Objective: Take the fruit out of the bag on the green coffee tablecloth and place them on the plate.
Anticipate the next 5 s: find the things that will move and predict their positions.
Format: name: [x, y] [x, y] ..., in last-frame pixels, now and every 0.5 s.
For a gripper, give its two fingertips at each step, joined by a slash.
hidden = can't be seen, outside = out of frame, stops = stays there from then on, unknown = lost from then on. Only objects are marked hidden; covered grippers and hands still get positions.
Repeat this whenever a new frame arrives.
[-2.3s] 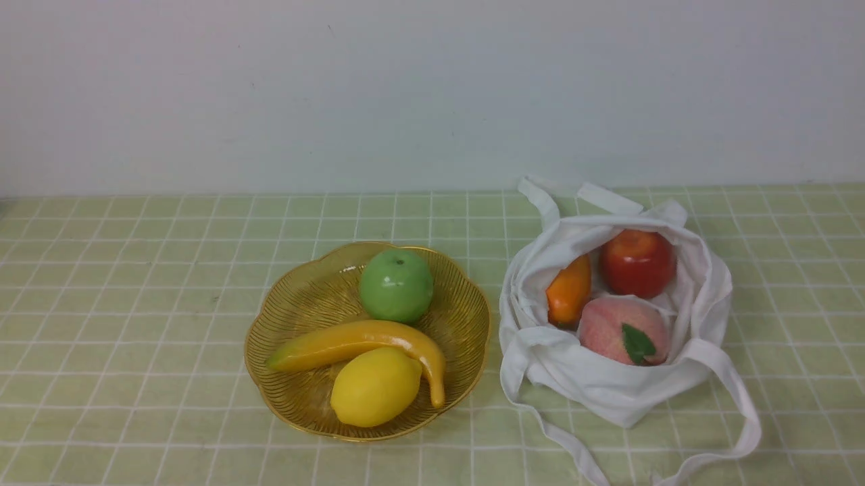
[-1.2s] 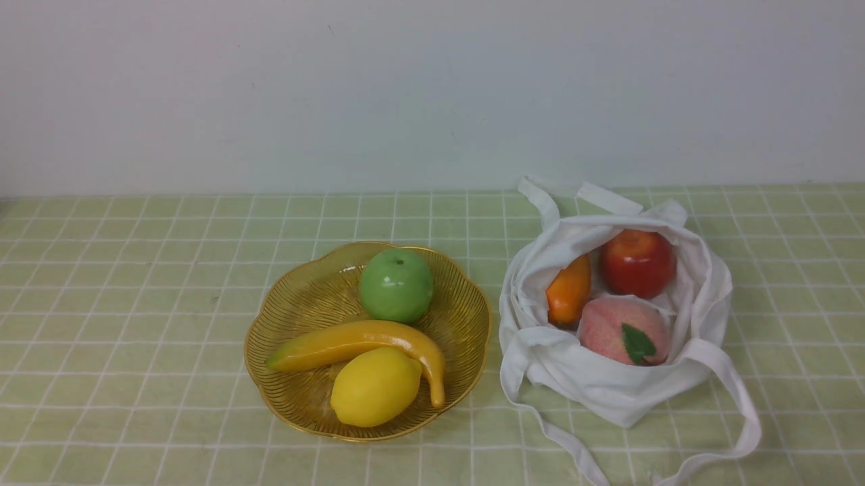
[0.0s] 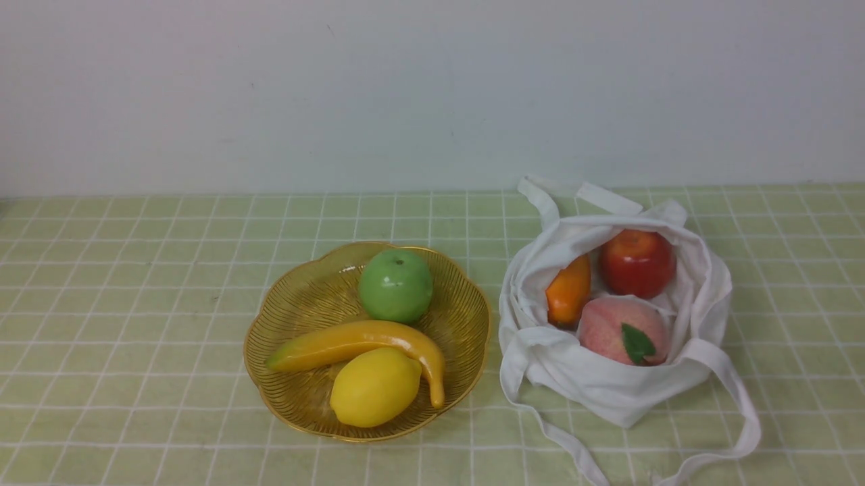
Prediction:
pink peach with green leaf: [623, 333] [623, 333] [623, 333] [623, 333] [623, 342] [627, 315] [532, 277] [463, 275] [454, 289] [446, 304] [446, 304]
robot's right gripper: outside [770, 318]/[774, 317] [579, 309]/[631, 286] [587, 317]/[652, 296] [585, 338]/[646, 319] [590, 323]/[647, 305] [546, 240]/[605, 228] [386, 275]/[435, 254] [395, 279]/[449, 254] [405, 245]/[451, 222] [520, 112]/[521, 112]

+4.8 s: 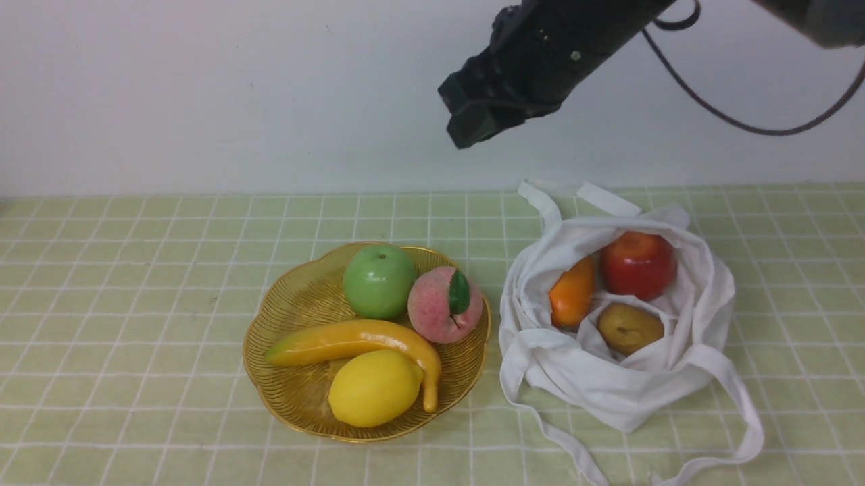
robot's right gripper: [463, 130]/[475, 126] [629, 167]/[629, 167] [801, 331]/[802, 331] [843, 316]/[843, 316] [836, 328]/[836, 328] outside outside stops

